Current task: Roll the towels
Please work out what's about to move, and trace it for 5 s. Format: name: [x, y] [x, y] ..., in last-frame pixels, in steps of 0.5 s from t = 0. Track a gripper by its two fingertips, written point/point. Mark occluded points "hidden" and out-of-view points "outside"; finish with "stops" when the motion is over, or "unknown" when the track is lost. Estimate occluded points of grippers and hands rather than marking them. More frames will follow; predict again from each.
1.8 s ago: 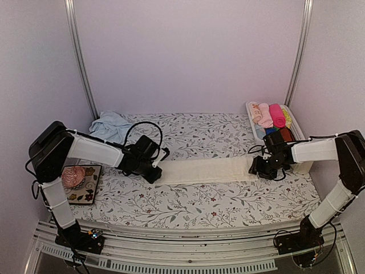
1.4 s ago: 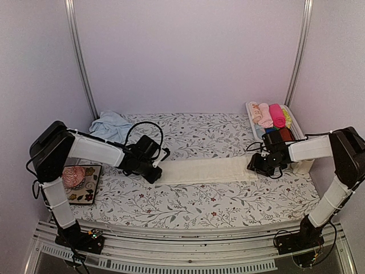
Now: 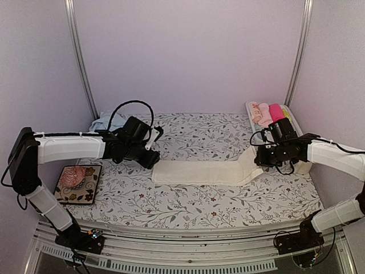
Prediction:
cream towel: [209, 171] [199, 170] [190, 170] [184, 171] [183, 172] stops
robot's left gripper: [147, 151]/[159, 160] [142, 152]/[154, 161] [130, 150]/[148, 161] [120, 149]/[139, 159] [119, 151]/[138, 162] [119, 151]/[138, 162] [119, 152]/[138, 163] [132, 147]/[150, 158] [147, 151]/[162, 161] [146, 152]/[159, 158] [149, 156]/[160, 162]
robot's right gripper: [255, 161]/[255, 161] [215, 148]/[215, 148] [191, 148]/[191, 148] [176, 155]/[176, 155] [172, 159]/[173, 158] [167, 161]/[167, 160] [158, 167]/[163, 165] [179, 149]/[187, 147] [199, 148]/[207, 146] [199, 156]/[206, 155] [199, 161]/[206, 159]

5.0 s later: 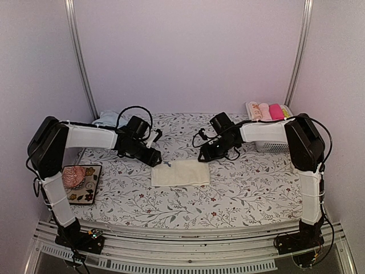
robot's left gripper: [149, 156]/[161, 162] [148, 160]/[158, 165] [152, 161]/[154, 163] [150, 159]/[157, 163] [150, 159]/[156, 160] [155, 162]/[156, 162] [156, 155]/[157, 155] [153, 158]/[156, 159] [145, 142]/[158, 146] [162, 153]/[167, 155] [165, 162]/[169, 164]
robot's right gripper: [199, 161]/[206, 159] [204, 164]/[210, 163] [206, 165]/[208, 164] [206, 165]/[208, 165] [206, 165]/[208, 165] [205, 165]/[207, 165] [205, 165]/[207, 165] [205, 165]/[207, 165] [204, 163]/[212, 161] [187, 157]/[192, 156] [194, 164]/[198, 164]

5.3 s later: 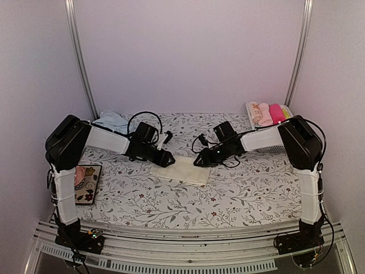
cream towel: [181, 170] [183, 171] [185, 170] [186, 169] [194, 165] [199, 159] stops
robot's left gripper: [164, 157]/[174, 161] [164, 136]/[176, 143] [160, 166]/[172, 173] [162, 178]/[174, 183] [171, 166]/[183, 172] [182, 147]/[195, 154] [180, 143]/[189, 161] [191, 160]/[193, 181] [196, 169]/[196, 185] [196, 168]/[196, 180] [196, 177]/[196, 180]
robot's right gripper: [196, 164]/[200, 164] [202, 164]/[208, 165] [204, 145]/[219, 146] [209, 145]/[225, 145] [209, 146]/[225, 145] [214, 165]/[230, 164] [215, 157]/[229, 154] [216, 157]/[230, 153] [216, 156]/[231, 152] [217, 154]/[232, 150] [220, 143]/[235, 139]

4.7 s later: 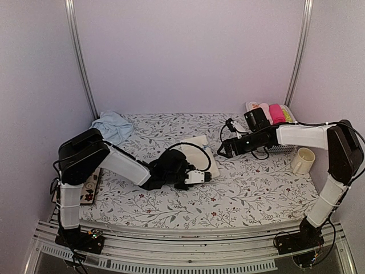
cream towel: [200, 158] [199, 159] [197, 162] [196, 161] [196, 161] [196, 162] [196, 162] [195, 164] [197, 168] stops
robot's left gripper: [196, 170]/[196, 179] [197, 180]/[197, 180] [191, 182]/[191, 183] [187, 176]/[187, 176] [186, 178]/[186, 178] [186, 179]/[186, 179] [186, 178]/[186, 180] [180, 172]/[181, 182] [179, 173]/[180, 187] [181, 165]/[184, 179] [186, 164]/[189, 177]
robot's right gripper: [218, 152]/[233, 149] [221, 144]/[234, 136] [224, 164]/[229, 142] [213, 190]/[211, 166] [207, 189]/[207, 171] [203, 185]/[204, 175] [204, 179]/[204, 178] [203, 184]/[203, 183] [204, 187]/[204, 186] [206, 183]/[207, 183] [206, 182]/[206, 181]

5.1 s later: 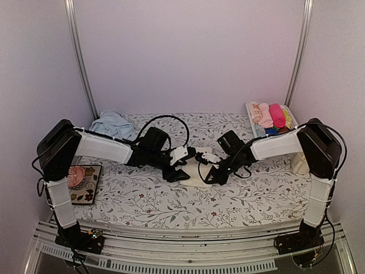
robot's left gripper: [186, 165]/[189, 178] [185, 170]/[188, 181] [186, 172]/[188, 178] [186, 174]/[188, 179] [188, 172]/[191, 178] [188, 172]/[191, 177] [188, 172]/[190, 177] [187, 172]/[190, 179] [172, 163]/[179, 179] [170, 170]/[173, 193] [180, 174]/[180, 194]
robot's right gripper: [206, 181]/[206, 181] [206, 181]/[207, 180] [206, 181]/[208, 177] [209, 178]/[213, 168] [206, 189]/[206, 174] [206, 188]/[207, 176] [203, 184]/[203, 177] [201, 183]/[201, 180] [199, 186]/[199, 184] [199, 188]/[199, 187] [199, 189]/[199, 188]

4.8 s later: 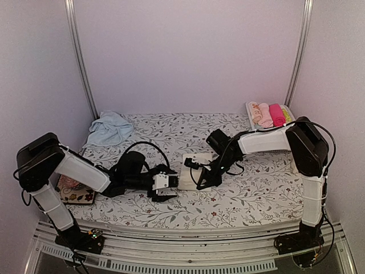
robot's left gripper: [176, 174]/[176, 196] [184, 177]/[182, 195] [185, 183]/[184, 192] [186, 189]/[186, 190] [189, 185]/[189, 186] [189, 183]/[189, 184] [189, 183]/[189, 183] stops
robot's right gripper: [198, 188]/[198, 187] [198, 189]/[199, 189] [199, 189]/[199, 189] [203, 188]/[204, 181] [215, 176]/[221, 157] [212, 181]/[217, 164] [208, 186]/[214, 172] [207, 187]/[212, 176] [207, 183]/[214, 173] [207, 180]/[213, 162] [204, 187]/[207, 171]

